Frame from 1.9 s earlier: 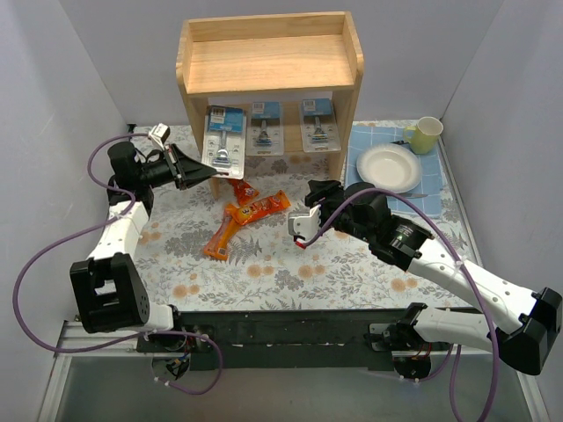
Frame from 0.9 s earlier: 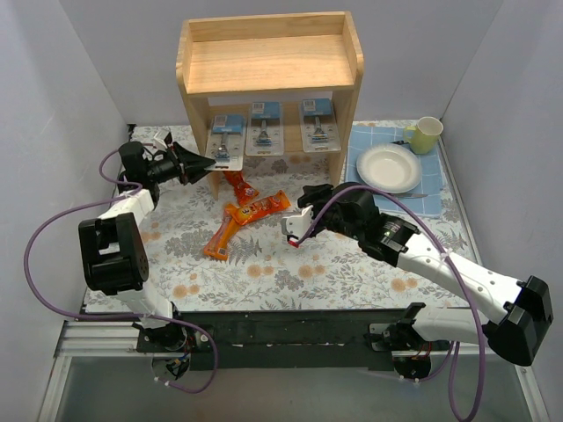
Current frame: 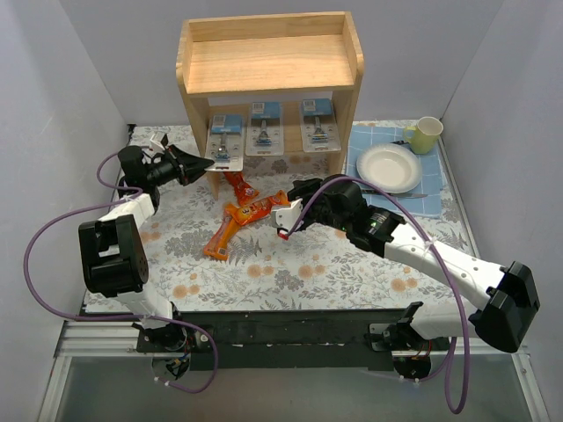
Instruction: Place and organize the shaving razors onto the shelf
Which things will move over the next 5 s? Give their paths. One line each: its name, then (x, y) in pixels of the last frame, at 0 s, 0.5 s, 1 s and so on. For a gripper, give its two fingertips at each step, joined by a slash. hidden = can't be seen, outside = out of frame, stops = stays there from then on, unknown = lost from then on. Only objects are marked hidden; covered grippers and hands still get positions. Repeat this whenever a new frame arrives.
blue razor blister pack: (226, 142) (226, 142) (225, 141) (225, 141) (224, 141) (224, 136) (225, 134) (226, 131) stops
robot's left gripper: (214, 164)/(213, 161) (214, 163)/(214, 158) (213, 170)/(212, 155) (196, 187)/(197, 175) (182, 189)/(182, 185) (177, 193)/(178, 190) (179, 197)/(180, 192) (178, 202)/(181, 191) (178, 203)/(181, 191) (178, 204)/(181, 192) (173, 209)/(177, 196)
robot's right gripper: (294, 199)/(293, 183) (293, 197)/(291, 181) (286, 194)/(286, 178) (231, 168)/(231, 168) (223, 174)/(223, 174) (226, 166)/(226, 166) (222, 155)/(222, 155) (221, 155)/(227, 141) (221, 146)/(230, 131) (225, 147)/(233, 135) (228, 146)/(232, 137)

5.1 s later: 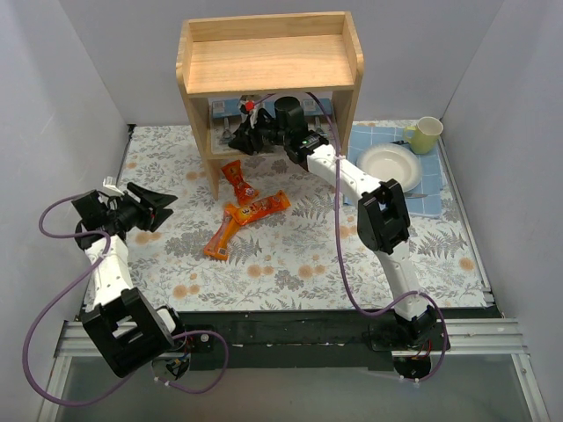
robot's right gripper: (228, 145)/(232, 136) (225, 144)/(229, 136) (224, 144)/(228, 137) (223, 154)/(230, 142) (228, 157)/(234, 143) (225, 150)/(230, 139) (229, 145)/(233, 136) (224, 146)/(227, 137) (224, 146)/(227, 137) stops

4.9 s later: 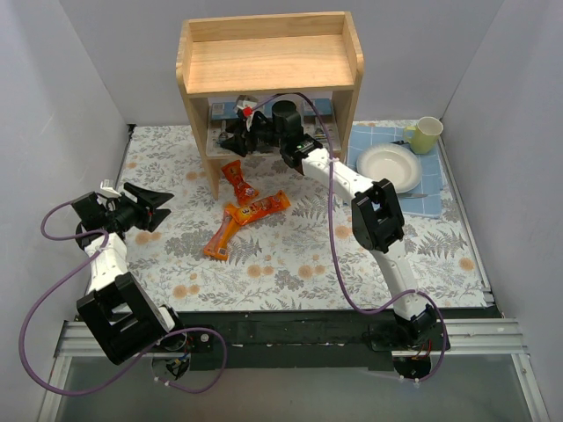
robot's left gripper: (169, 209)/(171, 194) (169, 208)/(171, 193) (169, 208)/(171, 192) (169, 199)/(171, 185) (171, 197)/(173, 183) stops
robot's right gripper: (220, 145)/(225, 131) (223, 152)/(231, 133) (224, 156)/(233, 135) (260, 160)/(269, 134) (258, 165)/(265, 140) (258, 156)/(266, 134) (261, 154)/(268, 138) (271, 155)/(274, 146) (270, 153)/(270, 152) stops

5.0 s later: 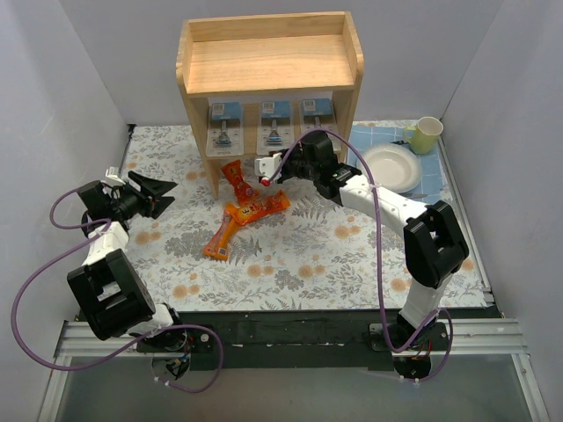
robot's right gripper: (271, 154)/(271, 154) (270, 155)/(270, 155) (268, 157)/(268, 157) (265, 154)/(265, 154) (267, 158)/(267, 152) (274, 152)/(276, 141) (272, 147)/(272, 147) (271, 158)/(271, 158) (271, 153)/(271, 153) stops

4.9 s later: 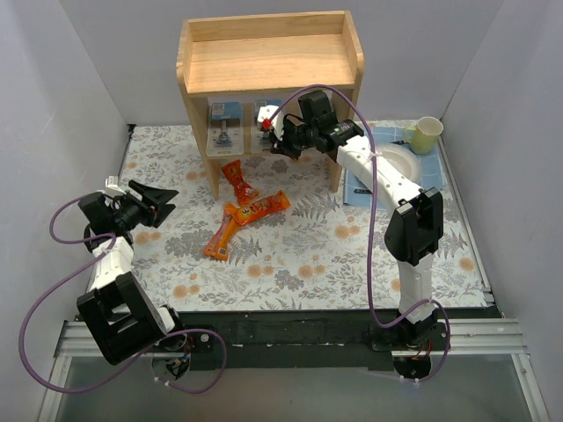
orange razor packet: (223, 233) (223, 233) (223, 233) (223, 233) (223, 233) (223, 233) (223, 233) (223, 233) (223, 232) (220, 232) (219, 220)
robot's left gripper: (174, 205)/(176, 191) (174, 205)/(176, 191) (175, 206)/(177, 192) (175, 206)/(177, 193) (176, 208)/(178, 195) (176, 209)/(178, 195) (176, 209)/(178, 195) (200, 220)/(211, 209) (215, 240)/(229, 232) (225, 233)/(226, 233) (208, 213)/(211, 215)
robot's right gripper: (272, 150)/(272, 150) (272, 149)/(272, 149) (281, 127)/(281, 127) (304, 166)/(304, 166) (323, 152)/(323, 152) (324, 152)/(324, 152) (321, 154)/(321, 154) (298, 221)/(302, 203) (296, 213)/(301, 195) (294, 213)/(299, 195) (279, 192)/(285, 173)

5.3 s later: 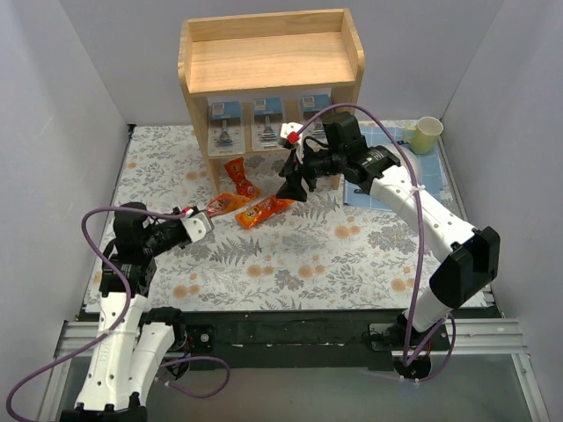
orange razor packet: (221, 207) (221, 204) (236, 172) (265, 117) (298, 49) (315, 31) (323, 28) (319, 46) (317, 53) (320, 57) (324, 60)
robot's left gripper: (208, 211)/(210, 215) (218, 207)/(219, 211) (221, 197)/(222, 202) (190, 159)/(211, 179) (195, 150)/(218, 164) (193, 152)/(218, 166) (194, 157)/(219, 170) stops
robot's right gripper: (275, 195)/(278, 175) (259, 196)/(258, 171) (241, 199)/(241, 196) (279, 137)/(279, 137) (316, 70)/(316, 70) (322, 39)/(322, 39) (333, 50)/(333, 50) (328, 62)/(328, 62) (327, 69)/(329, 58) (334, 88)/(338, 69) (332, 96)/(332, 96)

